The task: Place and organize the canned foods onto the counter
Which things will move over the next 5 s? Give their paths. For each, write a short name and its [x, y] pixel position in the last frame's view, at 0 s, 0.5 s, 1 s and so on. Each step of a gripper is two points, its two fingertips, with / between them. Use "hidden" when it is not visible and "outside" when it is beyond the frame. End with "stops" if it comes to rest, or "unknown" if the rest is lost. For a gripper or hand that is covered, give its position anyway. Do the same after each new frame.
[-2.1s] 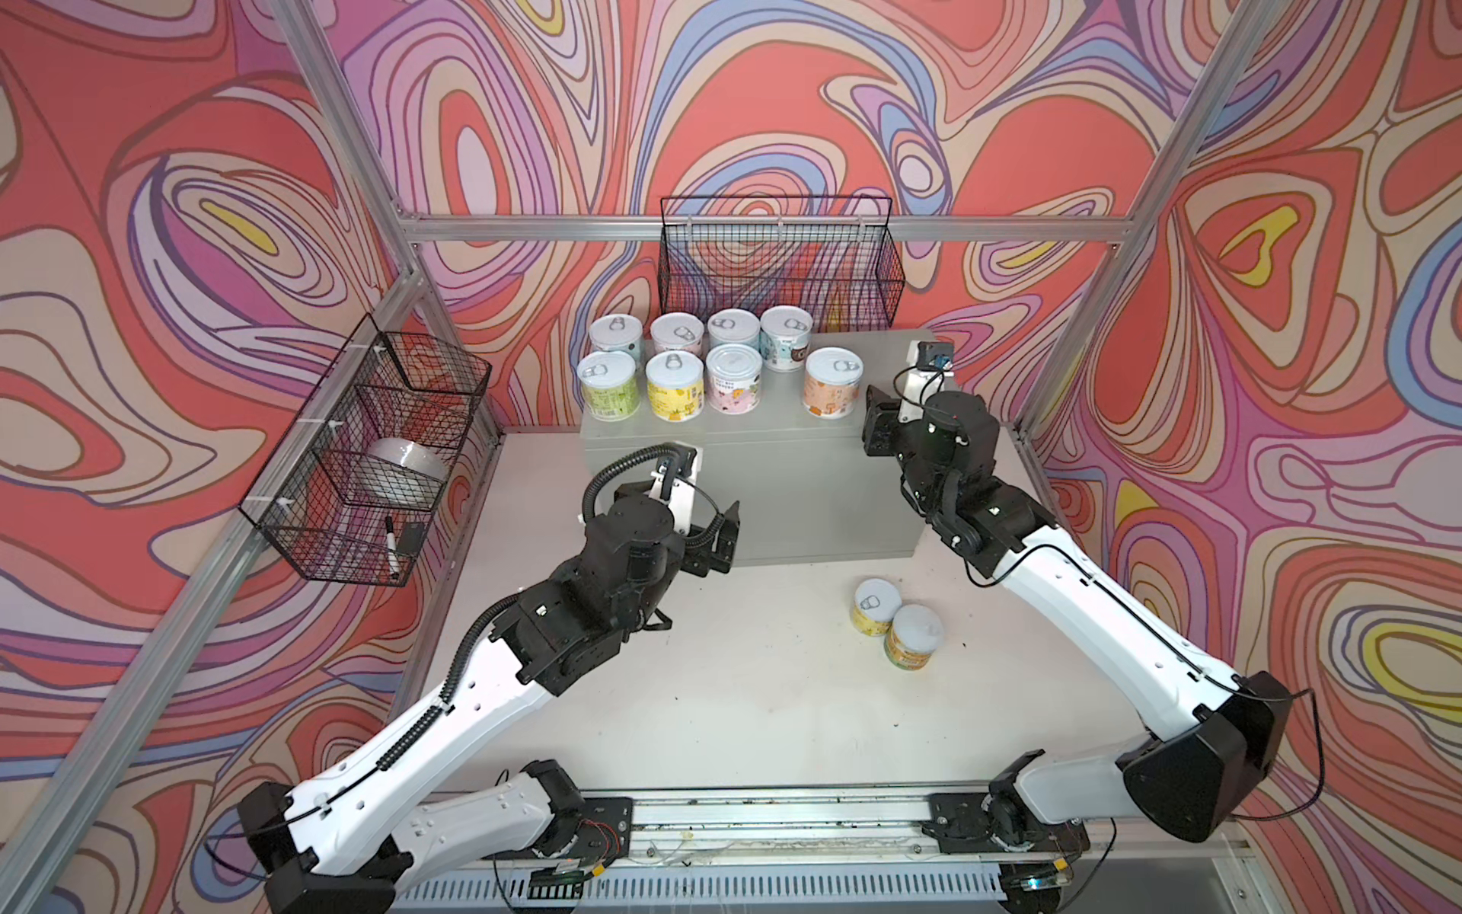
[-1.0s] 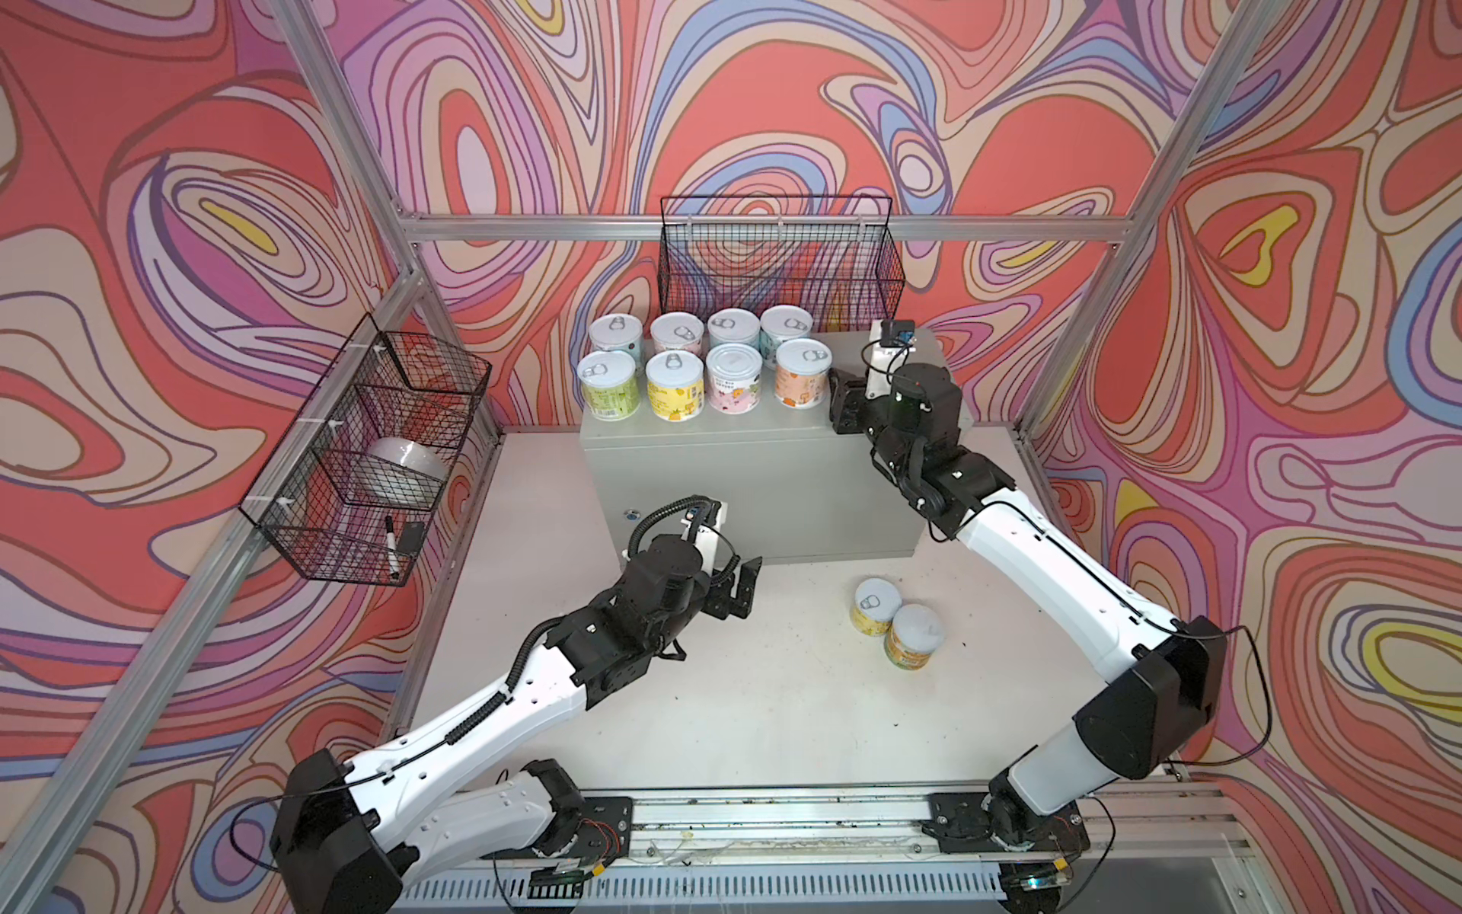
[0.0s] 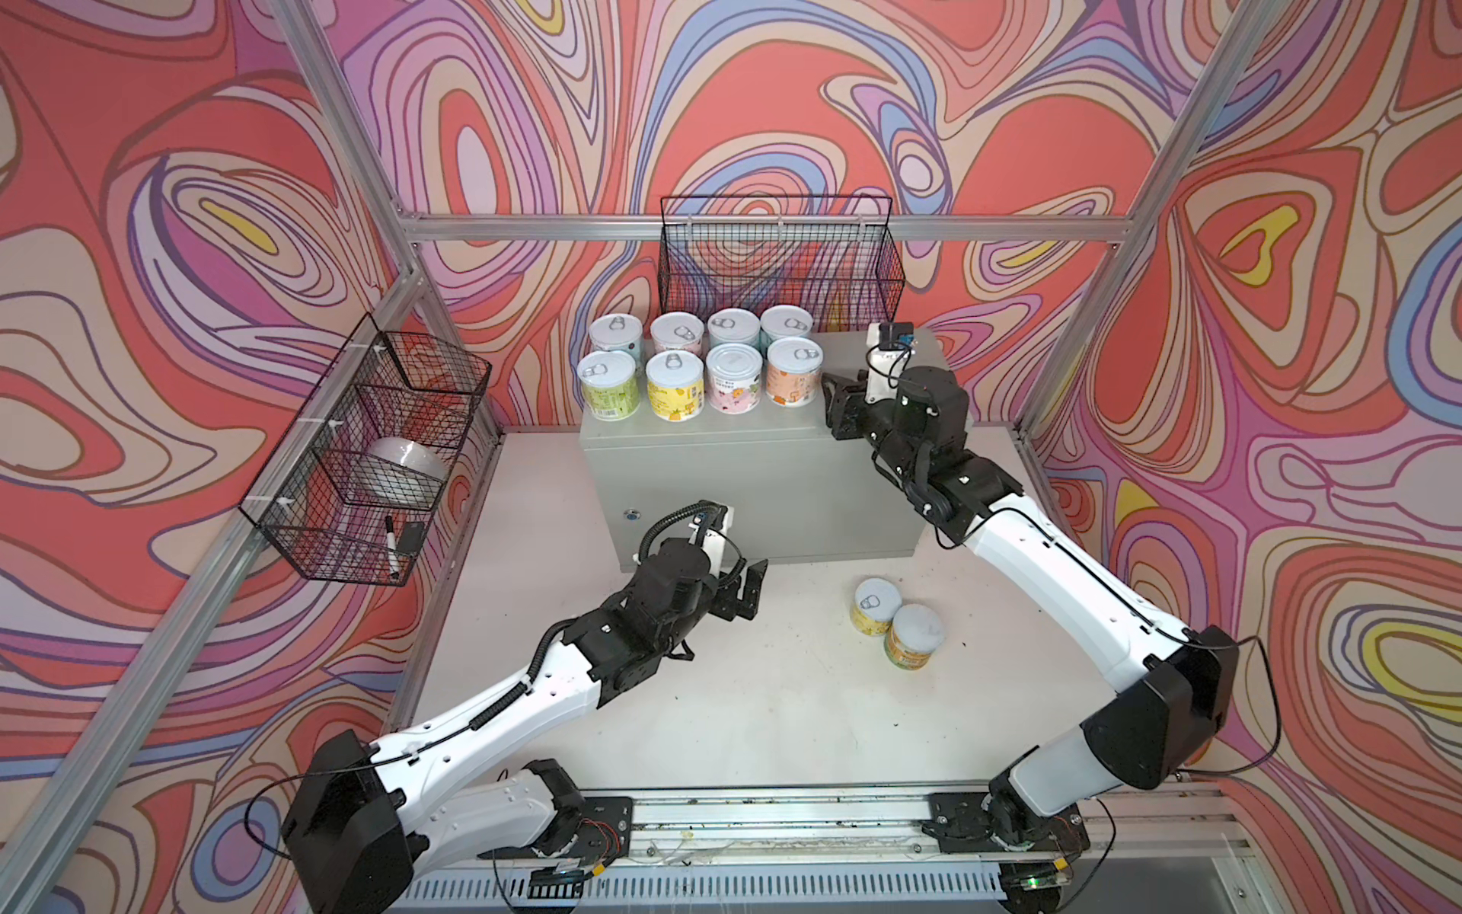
yellow labelled can: [875, 606] [875, 606] [875, 606] [875, 606] [877, 603] [873, 603] [848, 615] [849, 575] [885, 501] [923, 425] [903, 401]
robot's left gripper: [707, 542]/[766, 564] [761, 581]/[810, 615] [829, 597]/[872, 636] [849, 591]/[892, 627] [862, 580]/[905, 614] [870, 584]/[899, 609] [841, 593]/[873, 621] [829, 564]/[865, 595] [861, 453]/[909, 483] [893, 406]/[943, 433] [876, 371]/[927, 390]
robot's right gripper: [825, 376]/[857, 373] [861, 456]/[902, 451] [888, 495]/[937, 495] [902, 498]/[952, 499] [908, 509]/[958, 511] [915, 508]/[965, 511] [899, 520]/[947, 521] [913, 525]/[958, 530] [972, 507]/[1017, 522] [996, 506]/[1042, 523] [996, 492]/[1044, 508]

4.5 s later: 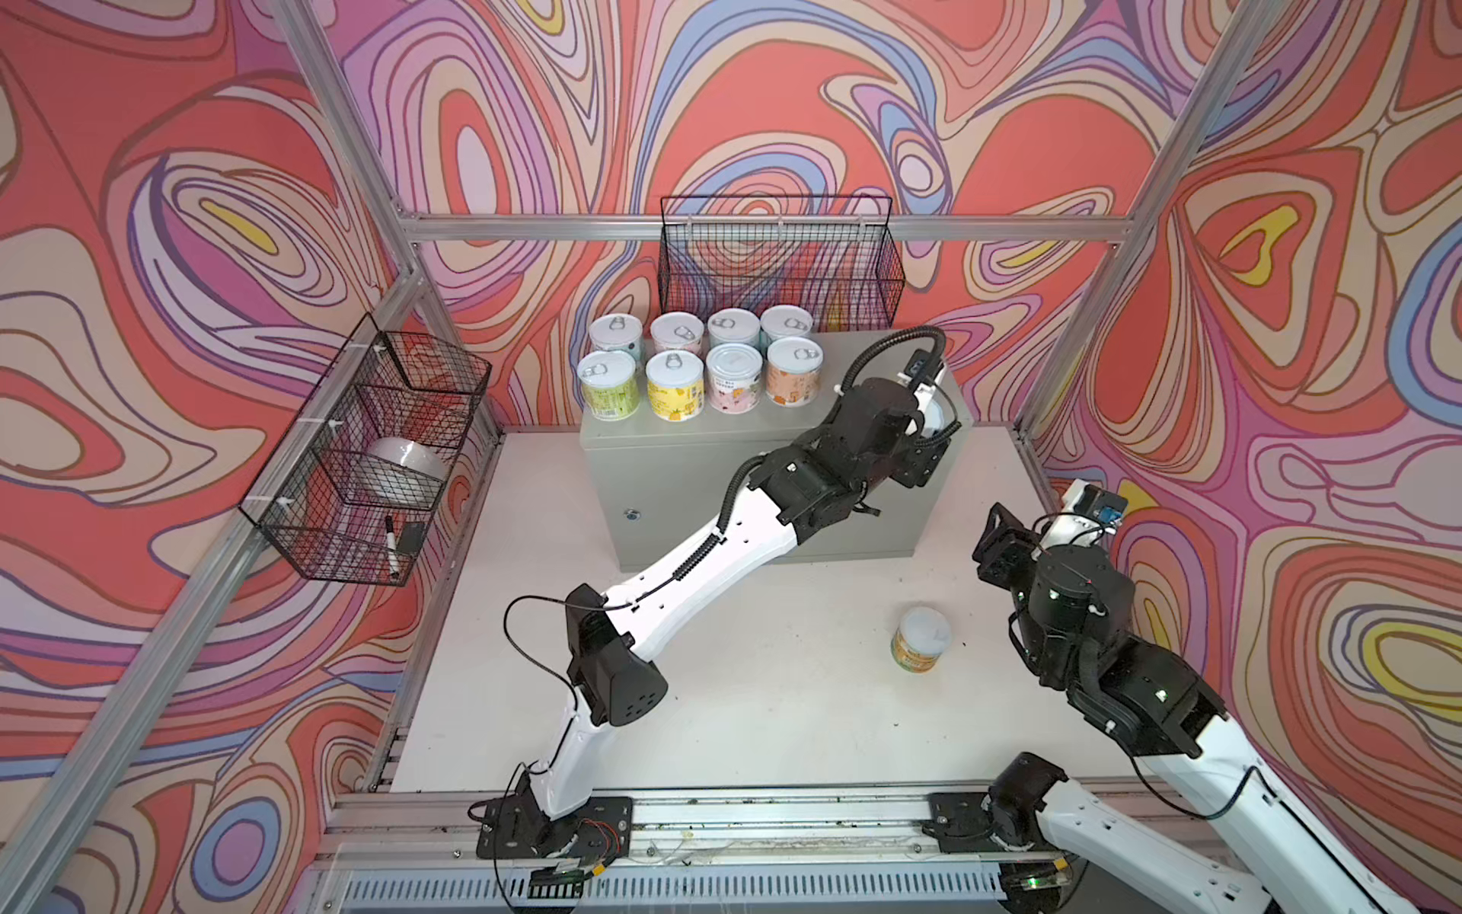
yellow labelled can: [923, 425] [903, 401] [883, 376] [880, 381] [880, 384] [880, 384] [880, 384] [868, 378] [857, 372] stops
robot's left gripper: [893, 406]/[943, 433] [876, 371]/[927, 390] [862, 365]/[912, 379] [859, 358]/[923, 375] [859, 333]/[928, 352] [773, 313]/[854, 338] [640, 432]/[721, 455] [584, 493]/[660, 501] [577, 512]/[648, 512] stops
robot's right gripper: [996, 506]/[1042, 523] [996, 492]/[1044, 508] [992, 486]/[1040, 502] [982, 484]/[1033, 500] [968, 472]/[1015, 483] [927, 424]/[972, 429] [903, 396]/[943, 398] [890, 394]/[929, 395] [876, 384]/[911, 385] [882, 390]/[912, 392] [866, 398]/[895, 398]

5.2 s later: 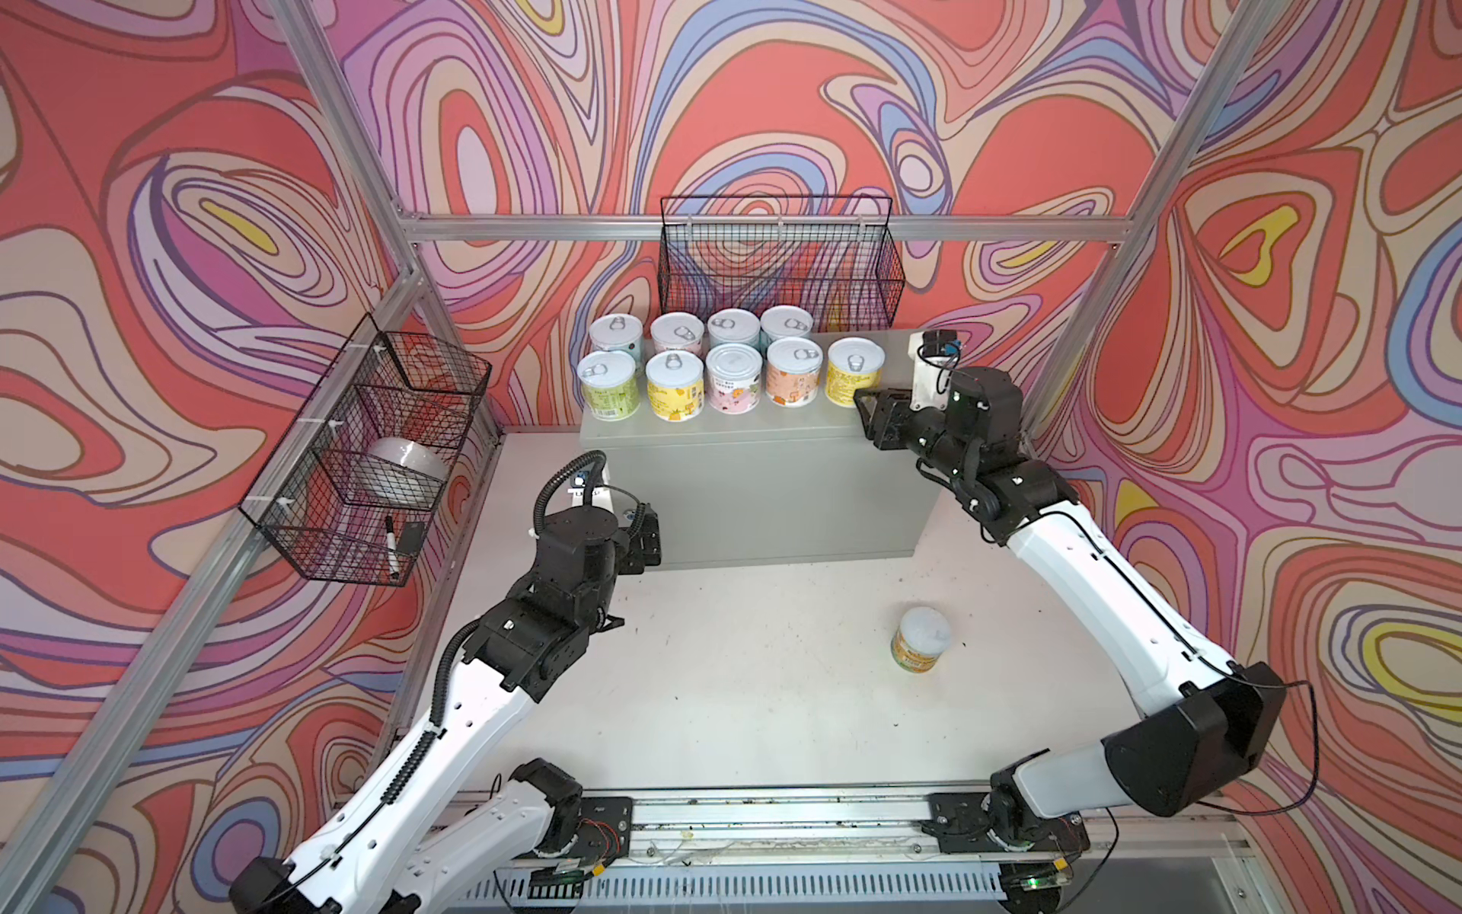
yellow labelled can: [852, 370] [850, 356] [841, 345] stops
robot's left gripper: [580, 509]/[648, 507] [580, 509]/[648, 507] [579, 507]/[647, 504] [578, 506]/[645, 503] [577, 506]/[645, 503] [599, 517]/[665, 517] [626, 530]/[686, 532] [638, 535]/[697, 539] [654, 534]/[711, 541] stops
robot's right gripper: [857, 393]/[885, 392] [846, 372]/[873, 373] [835, 357]/[862, 358] [831, 352]/[858, 353] [833, 347]/[860, 348] [823, 387]/[877, 377] [847, 559]/[908, 550] [873, 643]/[936, 652] [888, 652]/[948, 671] [887, 636]/[944, 659] [905, 630]/[955, 656]

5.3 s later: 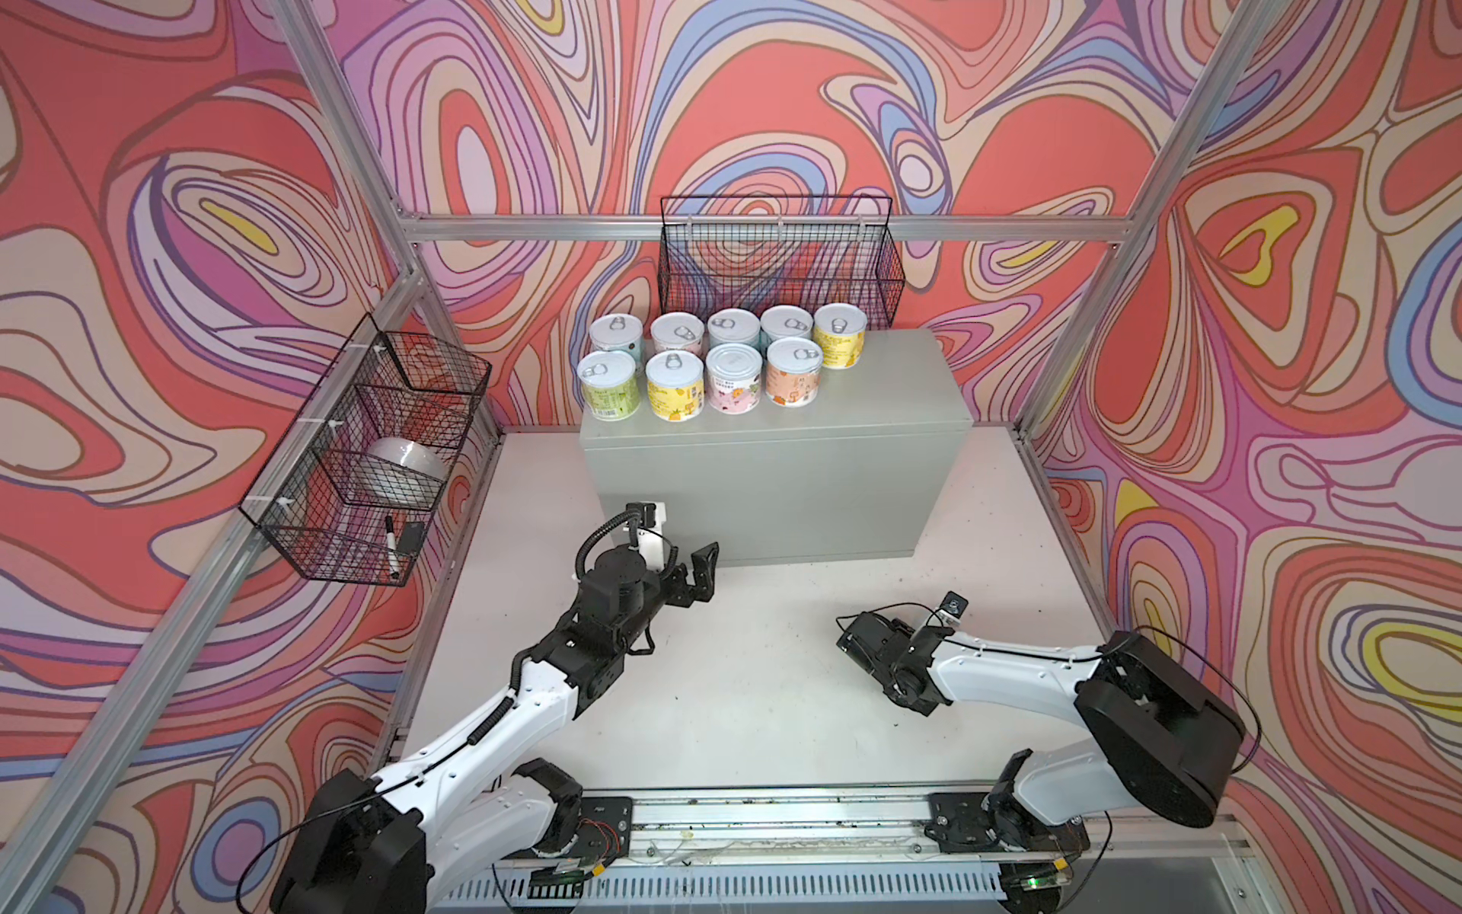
large orange-yellow can with white lid: hidden hidden hidden hidden hidden hidden hidden [828, 601] [839, 599] [859, 575] [879, 540]
robot's right gripper: [906, 634]/[951, 662] [903, 626]/[944, 651] [911, 625]/[936, 641] [892, 630]/[923, 645] [836, 622]/[868, 629] [809, 630]/[860, 632] [817, 612]/[866, 616] [813, 592]/[852, 595] [821, 593]/[861, 594] [832, 589]/[876, 587] [847, 557]/[896, 551]

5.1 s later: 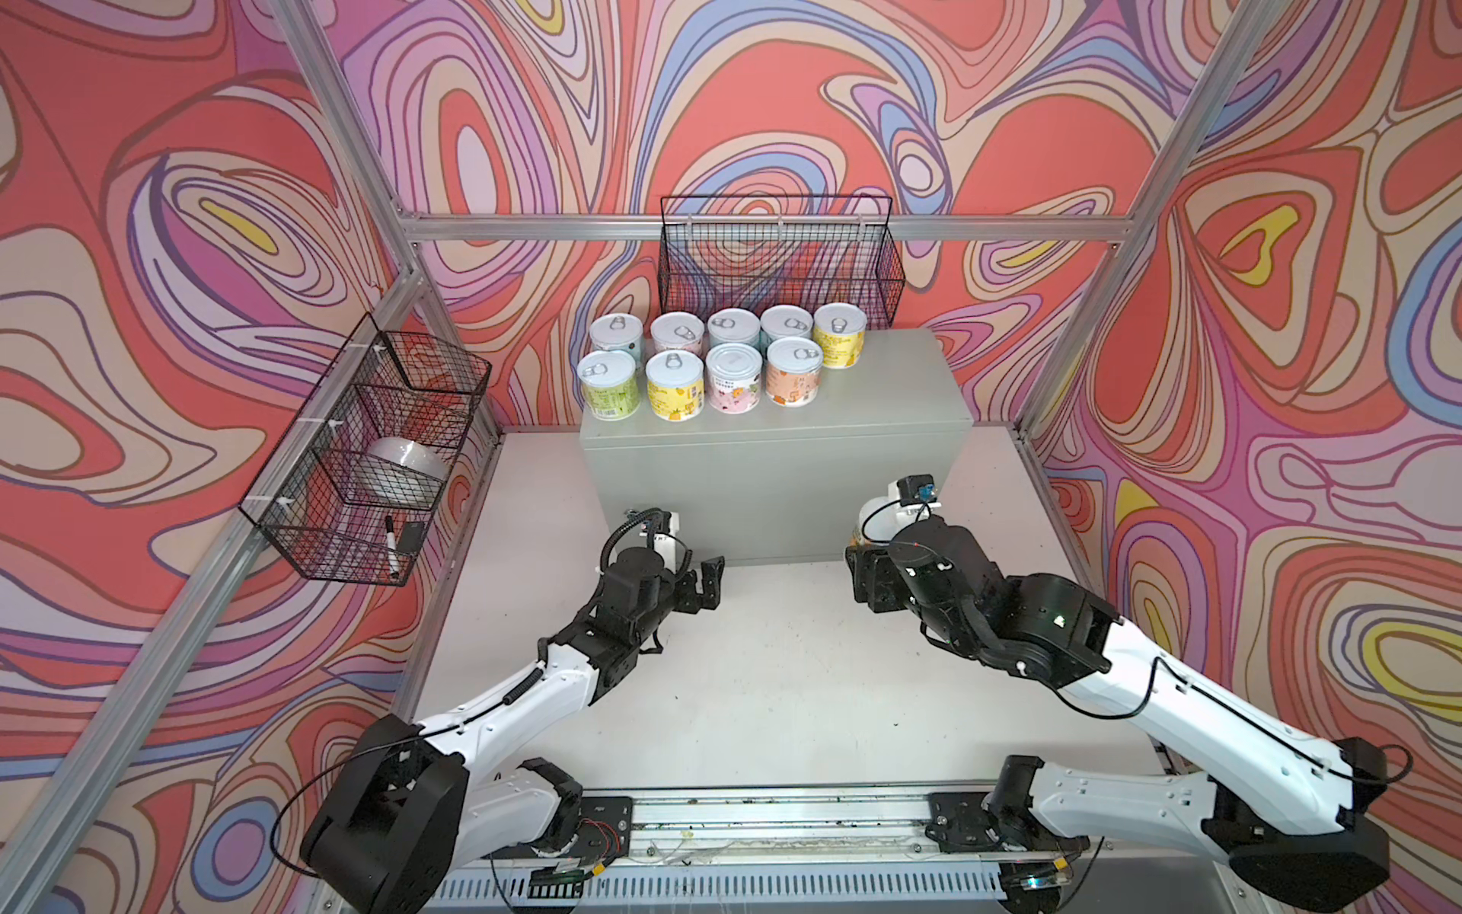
large orange-yellow can with white lid: [882, 535] [895, 432] [891, 391] [878, 380] [867, 370] stops
robot's right gripper: [850, 551]/[899, 545] [856, 458]/[914, 452] [875, 390]/[930, 387] [855, 386]/[904, 385] [841, 380]/[889, 379] [835, 378]/[887, 377] [831, 362]/[891, 361] [873, 335]/[929, 336] [883, 398]/[929, 398] stops

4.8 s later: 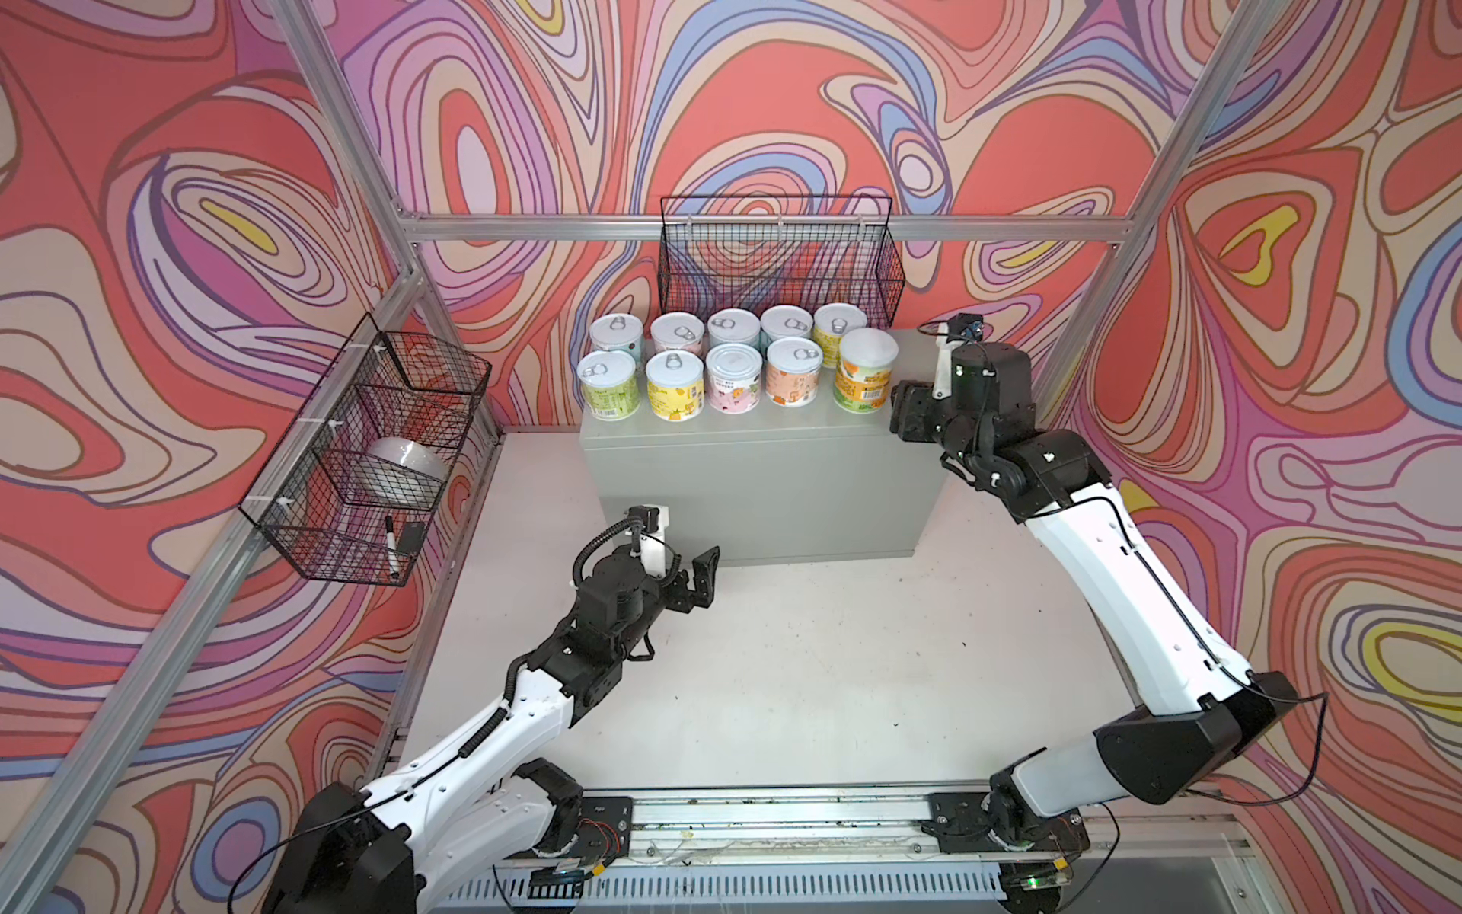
robot's left gripper: [663, 541]/[717, 551] [658, 544]/[714, 554] [642, 540]/[700, 545] [545, 464]/[620, 453] [478, 414]/[551, 394] [518, 407]/[583, 395] [530, 404]/[592, 393] [480, 474]/[552, 452] [597, 552]/[663, 550] [604, 557]/[667, 566] [521, 582]/[581, 571]
robot's right gripper: [895, 391]/[940, 393] [879, 383]/[921, 385] [892, 379]/[935, 382] [918, 397]/[962, 401] [920, 409]/[963, 413] [923, 411]/[966, 415] [923, 414]/[967, 419] [919, 442]/[984, 449] [926, 520]/[987, 532] [912, 544]/[971, 552] [908, 534]/[966, 538]

